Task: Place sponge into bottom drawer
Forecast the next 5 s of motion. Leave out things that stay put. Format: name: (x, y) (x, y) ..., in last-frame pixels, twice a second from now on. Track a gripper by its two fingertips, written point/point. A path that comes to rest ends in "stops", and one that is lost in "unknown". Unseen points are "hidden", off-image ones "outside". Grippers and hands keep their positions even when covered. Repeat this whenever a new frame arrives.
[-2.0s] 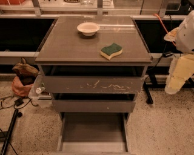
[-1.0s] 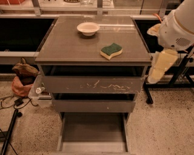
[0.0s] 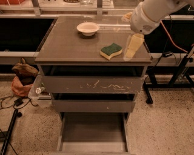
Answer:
robot gripper with yellow fingers: (127, 59)/(122, 19) (123, 57)/(119, 21) (122, 57)/(118, 24) (120, 58)/(116, 27) (119, 60)/(114, 30) (118, 61)/(113, 33) (117, 61)/(111, 33) (115, 60)/(110, 34) (114, 61)/(108, 40) (112, 62)/(106, 44) (112, 61)/(106, 45)

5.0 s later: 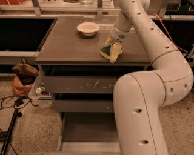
green and yellow sponge: (111, 52) (111, 53) (112, 54) (118, 50) (126, 44) (133, 41) (133, 46) (133, 66) (127, 81) (121, 96) (113, 106)
robot gripper with yellow fingers: (112, 61)/(106, 45) (112, 60)/(108, 48) (112, 60)/(109, 48) (117, 56)/(115, 43) (124, 50)/(124, 36) (129, 48)/(131, 33) (129, 54)/(132, 38) (129, 73)/(131, 57) (123, 88)/(126, 73) (118, 103)/(120, 89) (110, 113)/(113, 99)

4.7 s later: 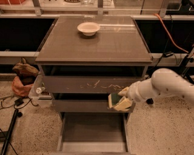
green and yellow sponge: (119, 101) (110, 109) (102, 116) (94, 122) (87, 127) (87, 128) (89, 131) (91, 133) (91, 133) stops
robot gripper with yellow fingers: (116, 108)/(119, 94) (108, 115)/(110, 101) (100, 122)/(102, 109) (92, 128)/(95, 116) (85, 133)/(89, 122) (85, 133)/(88, 122) (87, 136)/(91, 125) (89, 138)/(94, 128) (89, 138)/(95, 128) stops

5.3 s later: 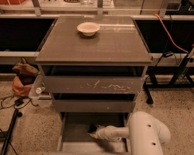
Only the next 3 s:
robot gripper with yellow fingers: (90, 135)/(97, 126) (89, 141)/(102, 123) (90, 141)/(104, 123) (97, 136)/(114, 117) (103, 130)/(124, 112) (104, 129)/(127, 110) (106, 130)/(130, 111)

